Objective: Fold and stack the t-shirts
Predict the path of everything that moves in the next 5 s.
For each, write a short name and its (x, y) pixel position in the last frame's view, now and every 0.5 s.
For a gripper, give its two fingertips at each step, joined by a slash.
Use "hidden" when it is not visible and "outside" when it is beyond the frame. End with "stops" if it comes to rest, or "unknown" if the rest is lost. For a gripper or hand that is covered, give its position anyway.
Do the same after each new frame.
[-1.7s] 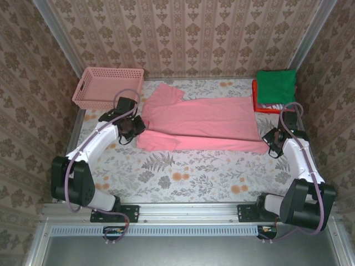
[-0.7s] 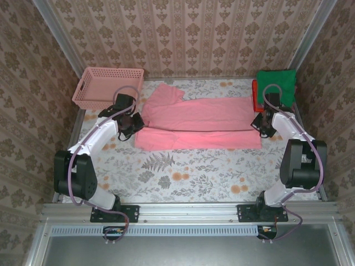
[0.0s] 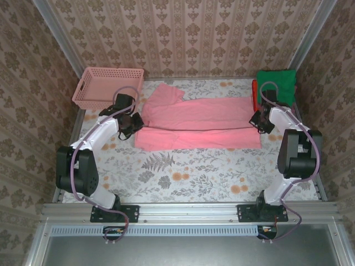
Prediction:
pink t-shirt: (195, 121) (195, 121) (195, 121) (195, 121) (195, 123) (194, 128) (194, 134) stops
robot's left gripper: (139, 127)/(139, 127) (140, 128)/(140, 128) (140, 126)/(144, 123) (145, 124)/(156, 118) (147, 143)/(157, 136) (143, 155)/(154, 147) (138, 151)/(150, 143) (129, 150)/(144, 140) (127, 153)/(143, 142) stops
robot's right gripper: (258, 127)/(259, 127) (257, 128)/(257, 128) (253, 119)/(260, 123) (232, 120)/(244, 124) (231, 139)/(241, 144) (236, 151)/(246, 157) (217, 147)/(228, 151) (175, 153)/(182, 154) (174, 152)/(175, 153) (174, 151)/(177, 152) (176, 153)/(179, 154)

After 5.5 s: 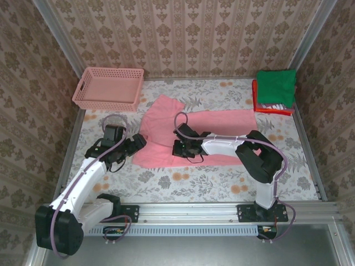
pink t-shirt: (194, 136) (194, 136) (194, 136) (194, 136) (195, 140) (196, 144) (197, 147) stops
robot's left gripper: (127, 153)/(142, 142) (127, 153)/(142, 142) (127, 153)/(142, 142) (137, 147)/(151, 137) (151, 150)/(165, 140) (141, 165)/(156, 155) (133, 145)/(151, 137) (139, 112)/(153, 115) (148, 113)/(155, 115) (149, 117)/(154, 118) (150, 117)/(154, 118)
robot's right gripper: (176, 153)/(176, 153) (177, 147)/(177, 147) (177, 146)/(178, 146) (183, 138)/(195, 139) (220, 145)/(232, 150) (224, 158)/(235, 164) (221, 145)/(232, 150) (219, 142)/(231, 146) stops

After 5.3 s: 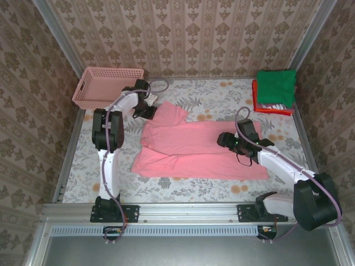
robot's left gripper: (151, 118)/(151, 118) (152, 116)/(152, 116) (149, 112)/(155, 113) (149, 117)/(155, 119) (151, 119)/(152, 119) (152, 119)/(152, 119) (152, 120)/(152, 120) (152, 119)/(152, 119) (152, 119)/(152, 119) (153, 118)/(153, 118) (152, 110)/(152, 110)
robot's right gripper: (220, 140)/(231, 145) (232, 134)/(242, 140) (245, 124)/(254, 130) (244, 125)/(254, 131) (244, 128)/(253, 135) (252, 122)/(260, 128) (256, 116)/(261, 119) (255, 122)/(260, 124) (255, 121)/(260, 123) (258, 123)/(258, 123) (263, 125)/(263, 125)

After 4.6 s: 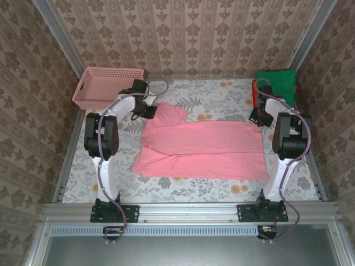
pink t-shirt: (197, 147) (199, 148) (198, 152) (197, 155) (197, 158) stops
robot's left gripper: (152, 116)/(152, 116) (152, 111)/(152, 111) (148, 121)/(148, 121) (144, 124)/(144, 124) (141, 133)/(141, 133) (140, 139)/(140, 139) (140, 147)/(140, 147) (141, 155)/(141, 155) (140, 161)/(140, 162) (133, 149)/(147, 160) (131, 148)/(145, 145)
robot's right gripper: (259, 123)/(259, 124) (264, 126)/(264, 127) (271, 136)/(271, 136) (273, 147)/(273, 147) (274, 156)/(274, 156) (270, 162)/(270, 162) (269, 167)/(269, 167) (269, 167)/(269, 167) (267, 164)/(272, 170) (247, 147)/(262, 154) (187, 146)/(198, 146)

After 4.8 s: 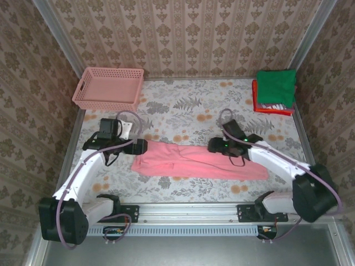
pink t-shirt: (197, 161) (197, 161) (197, 161) (197, 161) (197, 161) (198, 161) (199, 161) (201, 157) (206, 151) (212, 146) (211, 144)
robot's left gripper: (127, 143)/(145, 145) (137, 156)/(147, 152) (141, 157)/(147, 154) (144, 156)/(144, 156) (142, 159)/(142, 159) (139, 164)/(140, 163) (140, 159)/(152, 156) (149, 157)/(157, 154) (160, 117)/(169, 116) (177, 108)/(189, 108) (151, 97)/(168, 97)
robot's right gripper: (212, 147)/(226, 149) (174, 150)/(181, 150) (174, 153)/(180, 153) (177, 153)/(177, 153) (181, 161)/(181, 161) (179, 160)/(182, 161) (191, 145)/(201, 147) (207, 139)/(216, 142) (216, 140)/(227, 143) (215, 141)/(227, 144) (198, 121)/(209, 123)

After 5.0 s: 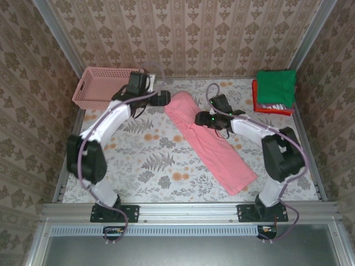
pink t-shirt: (211, 144) (210, 144) (221, 135) (222, 134) (217, 134) (209, 133) (201, 132) (191, 131) stops
robot's left gripper: (151, 97)/(168, 97) (151, 129)/(168, 133) (164, 127)/(179, 137) (216, 143)/(221, 158) (222, 158)/(224, 172) (214, 160)/(216, 174) (196, 160)/(199, 173) (185, 158)/(189, 172) (180, 143)/(189, 160) (155, 147)/(172, 157) (140, 150)/(159, 154)
robot's right gripper: (197, 121)/(209, 123) (178, 114)/(188, 116) (199, 99)/(208, 104) (222, 92)/(231, 99) (222, 96)/(232, 102) (208, 105)/(217, 110) (195, 104)/(204, 108) (189, 102)/(198, 106) (199, 109)/(210, 112) (196, 157)/(206, 148) (194, 185)/(194, 172)

